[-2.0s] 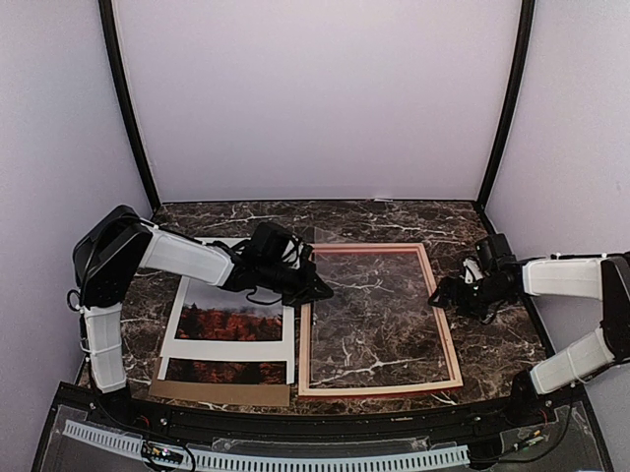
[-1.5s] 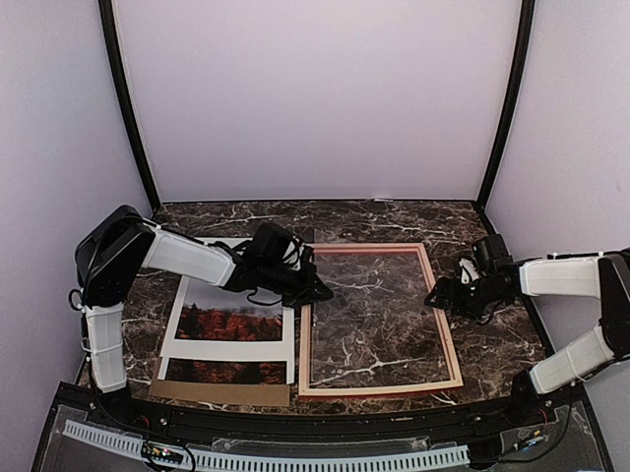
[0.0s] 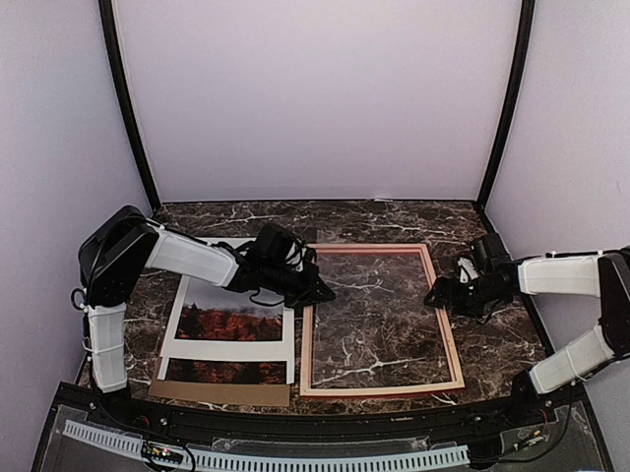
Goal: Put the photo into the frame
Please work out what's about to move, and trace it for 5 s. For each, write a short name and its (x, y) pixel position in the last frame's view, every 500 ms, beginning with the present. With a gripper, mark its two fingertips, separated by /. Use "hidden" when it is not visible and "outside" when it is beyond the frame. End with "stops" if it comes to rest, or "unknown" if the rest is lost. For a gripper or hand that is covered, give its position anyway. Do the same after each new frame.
robot's left gripper: (333, 298)/(333, 298) (333, 298)/(334, 298) (330, 303)/(336, 299) (330, 304)/(336, 299) (335, 301)/(338, 299) (342, 297)/(342, 297) (348, 292)/(348, 292) (351, 289)/(351, 288) (351, 289)/(351, 288) (346, 298)/(352, 290) (339, 306)/(351, 294)
robot's right gripper: (425, 301)/(453, 310) (433, 292)/(464, 300) (435, 286)/(466, 295) (431, 278)/(461, 288) (430, 285)/(460, 294) (434, 296)/(459, 302) (437, 301)/(455, 305) (434, 298)/(458, 303) (438, 294)/(464, 301) (438, 291)/(465, 298) (423, 279)/(448, 287)

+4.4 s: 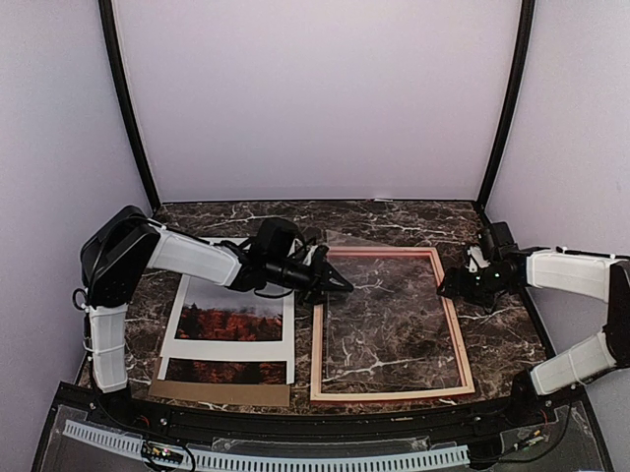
robot's left gripper: (347, 297)/(352, 290) (339, 306)/(351, 294) (338, 309)/(350, 298) (341, 306)/(347, 301) (347, 299)/(347, 299) (354, 289)/(354, 289) (356, 286)/(356, 285) (357, 285)/(357, 285) (359, 283)/(359, 283) (359, 284)/(360, 282) (355, 292)/(360, 285)
robot's right gripper: (438, 291)/(465, 298) (427, 280)/(452, 288) (412, 276)/(436, 284) (440, 287)/(464, 293) (441, 303)/(457, 307) (440, 303)/(455, 308) (439, 299)/(455, 306) stops

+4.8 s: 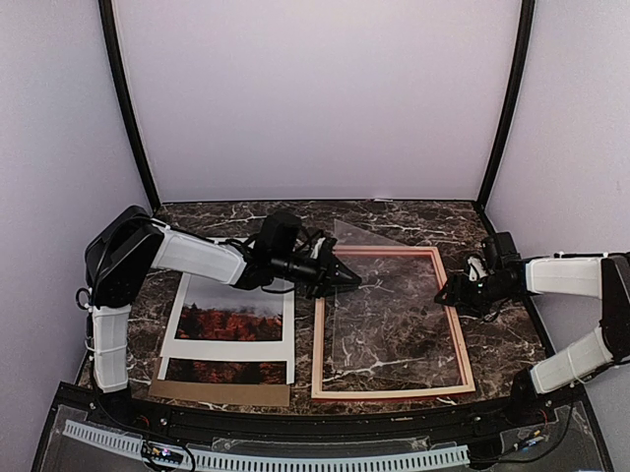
robot's left gripper: (357, 287)/(360, 283) (352, 299)/(359, 290) (349, 304)/(359, 293) (347, 306)/(358, 296) (345, 309)/(356, 300) (342, 314)/(353, 304) (342, 316)/(353, 306) (340, 316)/(354, 305) (330, 313)/(347, 304) (319, 308)/(338, 302) (310, 304)/(330, 301)
robot's right gripper: (436, 299)/(455, 308) (436, 299)/(456, 308) (436, 295)/(459, 306) (439, 289)/(463, 299) (422, 280)/(446, 288) (392, 293)/(417, 299) (381, 303)/(405, 307) (379, 303)/(403, 308) (380, 303)/(404, 308) (380, 304)/(405, 308) (391, 290)/(417, 294)

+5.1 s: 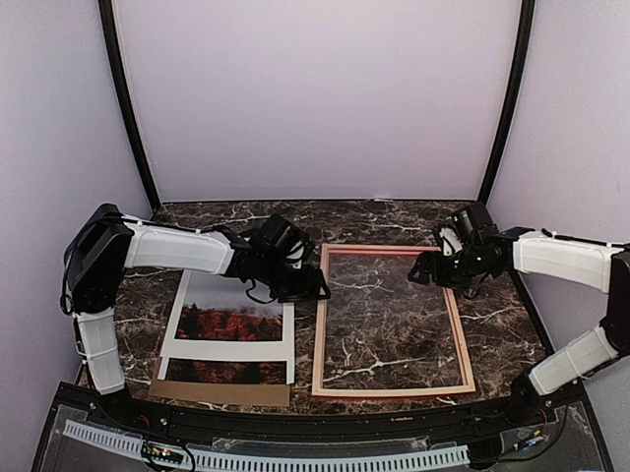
robot's left gripper: (308, 298)/(329, 296) (310, 268)/(331, 270) (297, 256)/(318, 258) (296, 243)/(316, 247) (301, 238)/(321, 244) (300, 246)/(320, 252) (301, 252)/(320, 258) (301, 252)/(321, 258) (283, 222)/(307, 228) (232, 236)/(260, 241) (190, 263)/(216, 261)
robot's right gripper: (410, 277)/(437, 282) (442, 291)/(469, 296) (445, 300)/(461, 303) (444, 301)/(454, 303) (439, 301)/(449, 302) (437, 301)/(447, 303) (434, 300)/(445, 302) (433, 299)/(447, 302) (438, 296)/(448, 298) (444, 281)/(454, 283) (419, 248)/(444, 252)

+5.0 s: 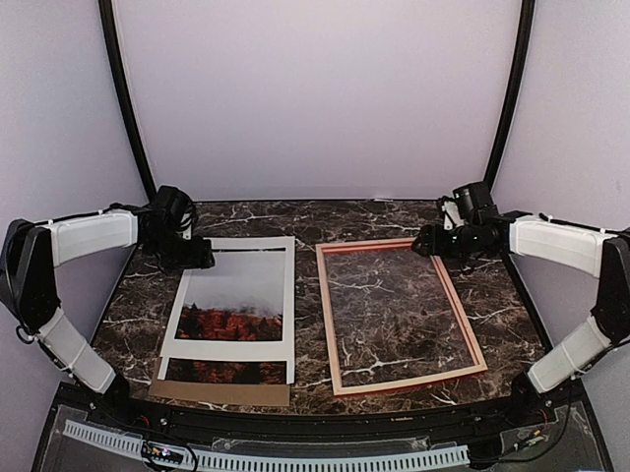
white mat board: (235, 296) (235, 296) (235, 296) (235, 296) (233, 296) (232, 296) (230, 296) (230, 295) (229, 294) (227, 292) (226, 285)
robot's left gripper: (188, 266)/(213, 263) (161, 279)/(182, 268) (163, 286)/(182, 276) (172, 290)/(185, 282) (177, 286)/(185, 281) (169, 287)/(182, 280) (174, 288)/(183, 283) (175, 281)/(182, 276) (179, 276)/(185, 272) (179, 271)/(186, 266) (182, 263)/(182, 263)
robot's right gripper: (411, 248)/(436, 252) (295, 277)/(320, 278) (279, 298)/(303, 297) (279, 299)/(295, 298) (278, 299)/(292, 299) stops

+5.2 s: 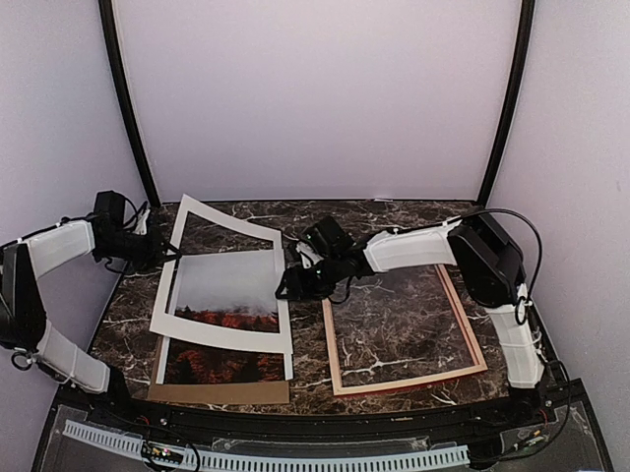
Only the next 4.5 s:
wooden picture frame: (392, 310) (392, 310) (392, 310) (391, 310) (379, 313) (367, 315) stops
clear acrylic sheet: (392, 310) (392, 310) (392, 310) (391, 310) (379, 313) (367, 315) stops
white mat board: (225, 282) (213, 236) (237, 220) (261, 221) (293, 222) (354, 247) (381, 288) (376, 308) (374, 309) (371, 310)
robot's left gripper: (180, 255)/(180, 255) (175, 203)/(176, 203) (201, 173)/(201, 172) (227, 177)/(227, 177) (253, 170)/(253, 170) (335, 198)/(335, 198) (341, 256)/(342, 256) (326, 284)/(327, 284) (317, 289)/(317, 289) (318, 295)/(319, 294)
robot's right gripper: (278, 295)/(297, 296) (350, 249)/(375, 251) (452, 279)/(477, 284) (451, 300)/(466, 302) (442, 306)/(453, 309) (440, 290)/(457, 297) (452, 282)/(470, 290) (450, 286)/(468, 294) stops

